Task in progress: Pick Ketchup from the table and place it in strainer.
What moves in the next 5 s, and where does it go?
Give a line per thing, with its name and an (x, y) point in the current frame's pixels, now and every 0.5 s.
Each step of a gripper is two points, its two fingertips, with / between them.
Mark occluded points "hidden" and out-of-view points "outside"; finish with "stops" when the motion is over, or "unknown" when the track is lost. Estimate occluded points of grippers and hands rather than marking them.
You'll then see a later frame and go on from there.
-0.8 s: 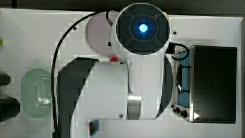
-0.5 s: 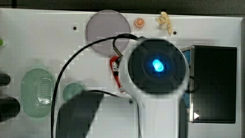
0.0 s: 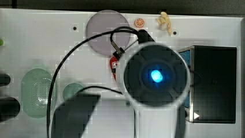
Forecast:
red ketchup bottle: (118, 72) hidden hidden hidden (121, 73) (120, 71) (120, 70) (117, 70) (101, 72) (72, 80) (44, 88)
gripper: (142, 81)/(123, 60) (134, 74)/(115, 63) (129, 69)/(111, 67) (126, 68)/(109, 69) (127, 78)/(112, 80) (127, 73)/(111, 76) (125, 73)/(113, 75) (124, 77)/(113, 78) (116, 73)/(101, 75) (82, 82)/(67, 83) (43, 96)/(28, 96)

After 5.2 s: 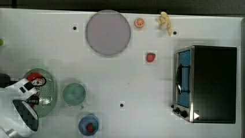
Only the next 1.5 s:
red ketchup bottle: (34, 91) (40, 92) hidden hidden
gripper: (35, 99)/(20, 98) (43, 97)/(24, 94) (55, 96)/(37, 91) (79, 82)/(60, 69)

